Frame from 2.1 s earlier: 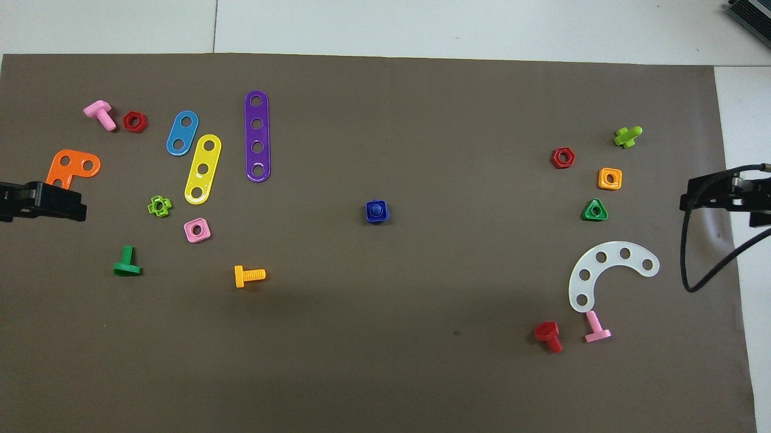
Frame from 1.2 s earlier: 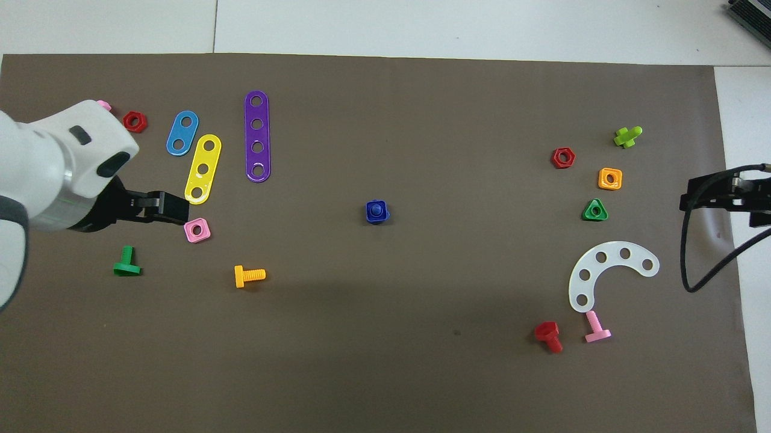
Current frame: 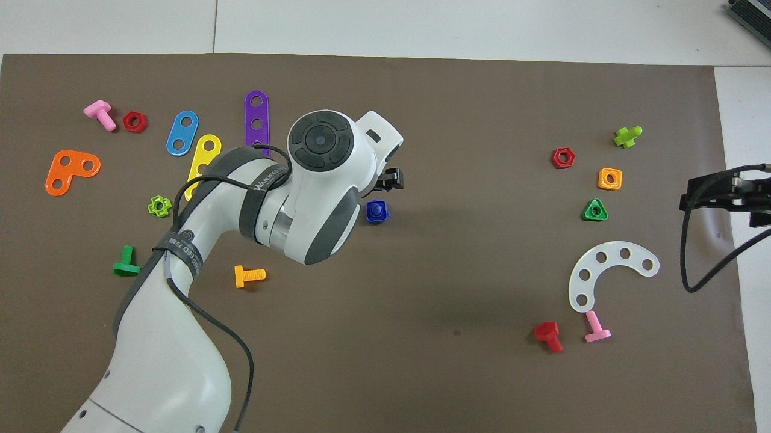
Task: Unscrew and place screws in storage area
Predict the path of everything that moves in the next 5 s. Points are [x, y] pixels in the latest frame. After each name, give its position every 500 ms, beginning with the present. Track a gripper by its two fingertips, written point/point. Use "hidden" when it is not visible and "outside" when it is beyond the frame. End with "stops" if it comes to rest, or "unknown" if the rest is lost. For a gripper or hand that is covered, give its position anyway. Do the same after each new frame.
blue square nut: [377, 212] [377, 212] [377, 212] hidden hidden hidden hidden hidden hidden hidden [291, 162]
robot's left gripper: [385, 182]/[342, 184] [396, 201]/[356, 201] [393, 204]/[356, 204] [390, 206]/[356, 206] [390, 209]/[359, 207] [388, 210]/[360, 208] [386, 210]/[364, 209] [385, 210]/[364, 209] [385, 212]/[364, 211] [386, 196]/[363, 196] [298, 161]/[274, 160]

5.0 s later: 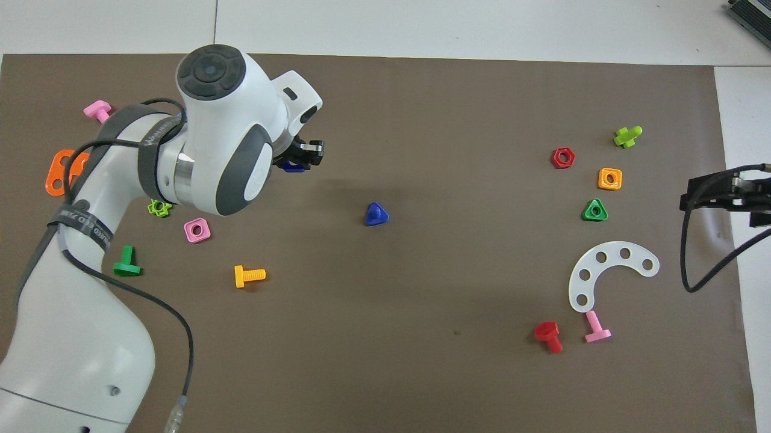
blue square nut: [294, 161] [240, 188] [241, 195] stops
blue triangular-head screw: [377, 214] [377, 214] [377, 214] [377, 214] [377, 214] hidden hidden hidden [461, 175] [552, 189] [562, 206]
robot's left gripper: [303, 160]/[279, 160] [247, 187]/[226, 181] [246, 186]/[204, 177] [145, 184]/[94, 181] [64, 227]/outside [82, 231]/[13, 235] [86, 228]/[20, 233] [79, 228]/[13, 235] [44, 210]/outside [50, 203]/outside [70, 193]/[1, 199]
robot's right gripper: [753, 217]/[687, 202] [754, 220]/[687, 205] [657, 193]/[596, 186] [455, 183]/[407, 173] [400, 200]/[358, 195] [391, 209]/[365, 206] [387, 210]/[369, 209] [384, 208]/[375, 207] [474, 163]/[464, 161] [575, 183]/[565, 183] [570, 204]/[561, 202]

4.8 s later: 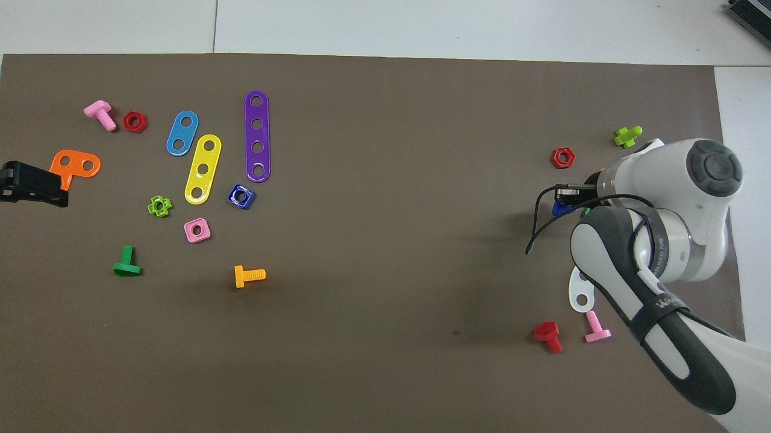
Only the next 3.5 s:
robot's left gripper: [55, 197]/outside [79, 191]/[10, 196] [76, 191]/[5, 195] [67, 194]/outside [70, 203]/[0, 209] [80, 208]/[10, 209] [79, 210]/[10, 208] [65, 210]/outside
robot's right gripper: [570, 202]/[562, 201] [567, 198]/[559, 196] [573, 195]/[551, 192] [621, 168]/[575, 160] [696, 211]/[644, 198] outside/[706, 219] [767, 226]/[697, 222] [758, 225]/[688, 219]

